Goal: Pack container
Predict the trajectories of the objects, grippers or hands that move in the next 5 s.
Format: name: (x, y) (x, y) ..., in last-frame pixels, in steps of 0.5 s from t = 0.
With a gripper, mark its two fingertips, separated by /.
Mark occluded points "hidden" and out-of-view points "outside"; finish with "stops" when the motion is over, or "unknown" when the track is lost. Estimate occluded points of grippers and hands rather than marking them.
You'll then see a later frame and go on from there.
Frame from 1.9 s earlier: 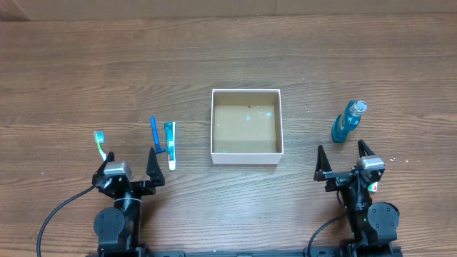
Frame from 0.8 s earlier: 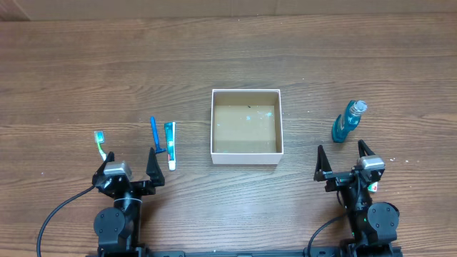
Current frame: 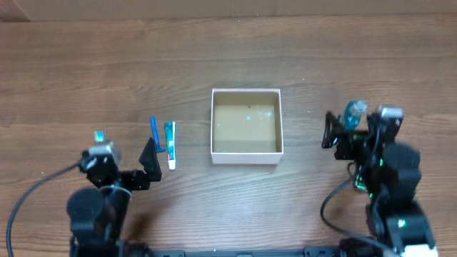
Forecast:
blue mouthwash bottle: (348, 121) (348, 121) (348, 121) (348, 121) (348, 121) (327, 111) (283, 94) (265, 106) (268, 109) stops
robot's left gripper: (112, 143)/(151, 140) (113, 131)/(153, 124) (114, 131)/(153, 125) (114, 131)/(153, 125) (114, 131)/(153, 125) (114, 131)/(153, 125) (110, 138)/(150, 131) stops
robot's right gripper: (329, 114)/(367, 116) (341, 104)/(380, 114) (336, 112)/(372, 119) (339, 109)/(368, 115) (344, 113)/(360, 116) (346, 115)/(358, 118) (272, 94)/(285, 92) (263, 98)/(275, 98) (262, 106)/(280, 104) (360, 66)/(399, 90) (364, 152)/(390, 178)

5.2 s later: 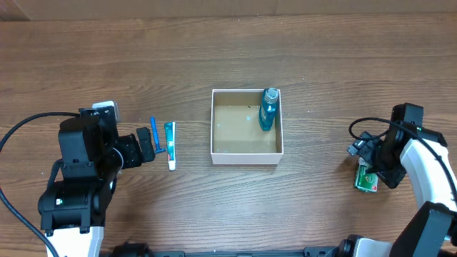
green soap packet: (368, 174) (368, 174) (368, 173) (366, 151) (362, 99) (263, 101) (236, 116) (236, 121) stops
robot's left gripper: (108, 139)/(148, 132) (108, 142)/(148, 135) (108, 142)/(148, 135) (108, 142)/(148, 135) (108, 142)/(148, 134) (108, 141)/(148, 134) (108, 142)/(148, 135) (108, 142)/(148, 135) (110, 143)/(150, 136) (158, 138)/(195, 134) (166, 149)/(197, 142)
robot's right gripper: (354, 154)/(381, 177) (359, 167)/(387, 190) (355, 176)/(373, 190) (359, 167)/(374, 178) (359, 119)/(377, 126) (263, 130)/(280, 116) (236, 128)/(254, 123) (229, 128)/(256, 123) (331, 71)/(371, 85) (363, 127)/(394, 152) (363, 127)/(394, 152)

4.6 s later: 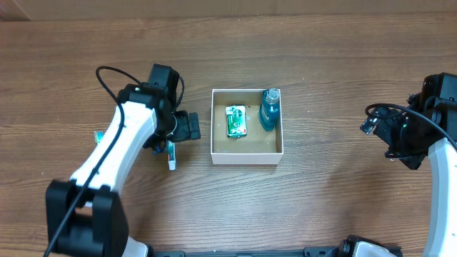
toothpaste tube: (171, 146) (175, 145) (183, 144) (200, 139) (218, 133) stops
blue razor: (156, 135) hidden hidden hidden (159, 127) (159, 127) (159, 127) hidden hidden (234, 125) (236, 133)
robot's left gripper: (161, 143)/(196, 136) (165, 148)/(196, 142) (175, 151)/(181, 150) (219, 108)/(220, 108) (223, 136)/(232, 137) (137, 96)/(167, 92) (140, 129)/(167, 130) (150, 136)/(169, 137) (164, 124)/(165, 124) (234, 128)/(235, 129) (208, 124)/(233, 125)

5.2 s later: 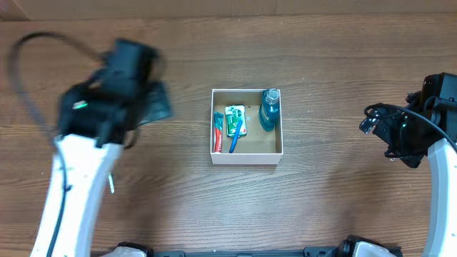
green and white toothbrush: (106, 162) (106, 162) (113, 156) (179, 135) (225, 124) (226, 125) (222, 127) stops
robot's left gripper: (133, 112)/(168, 103) (94, 178)/(118, 159) (106, 165)/(107, 165) (193, 113)/(194, 113) (229, 118)/(229, 118) (224, 123)/(230, 122) (211, 123)/(230, 120) (148, 87)/(179, 80) (80, 98)/(121, 82) (101, 183)/(140, 170) (104, 190)/(142, 175)
robot's right gripper: (362, 126)/(393, 150) (362, 127)/(393, 151) (362, 126)/(393, 151) (362, 126)/(393, 150) (362, 126)/(393, 150) (362, 126)/(393, 150) (362, 126)/(393, 151) (334, 97)/(371, 107) (324, 80)/(362, 88) (343, 153)/(380, 165) (344, 153)/(380, 167)

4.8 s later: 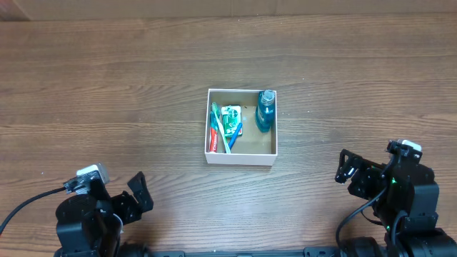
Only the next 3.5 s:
robot's left gripper: (103, 189)/(141, 175) (104, 190)/(142, 176) (104, 190)/(142, 176) (104, 191)/(142, 177) (111, 143)/(154, 145) (121, 150)/(161, 153) (121, 150)/(161, 153) unknown
robot's right gripper: (343, 152)/(379, 166) (340, 153)/(374, 160) (326, 145)/(363, 143) stops

